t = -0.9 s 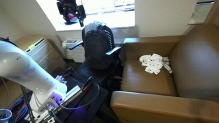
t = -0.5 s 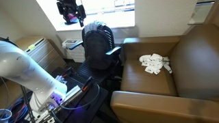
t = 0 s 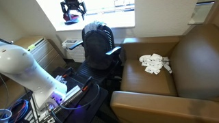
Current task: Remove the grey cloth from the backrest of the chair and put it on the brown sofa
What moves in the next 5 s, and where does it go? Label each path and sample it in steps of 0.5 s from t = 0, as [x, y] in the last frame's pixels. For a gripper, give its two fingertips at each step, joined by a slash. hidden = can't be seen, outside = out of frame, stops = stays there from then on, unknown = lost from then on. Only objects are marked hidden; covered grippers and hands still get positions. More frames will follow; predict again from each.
grey striped cloth: [94, 27] [94, 27] [94, 27] [94, 27] [94, 27] [95, 27] [95, 27] [96, 26] [97, 19] [95, 8] [100, 6]
black robot gripper: [70, 20]/[83, 20] [67, 19]/[81, 18] [73, 20]/[83, 17] [79, 21]/[87, 16] [84, 22]/[91, 18] [88, 23]/[94, 20] [91, 24]/[95, 22] [93, 22]/[95, 20] [94, 20]/[95, 19] outside outside

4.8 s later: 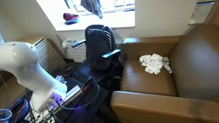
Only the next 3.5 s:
grey striped cloth: [92, 5] [112, 8] [132, 13] [150, 31] [163, 45] [165, 49] [168, 52] [169, 54]
black robot gripper: outside outside outside outside [150, 19]/[152, 18] [153, 20]/[156, 18] [157, 20]/[159, 18] [159, 21]/[162, 18]

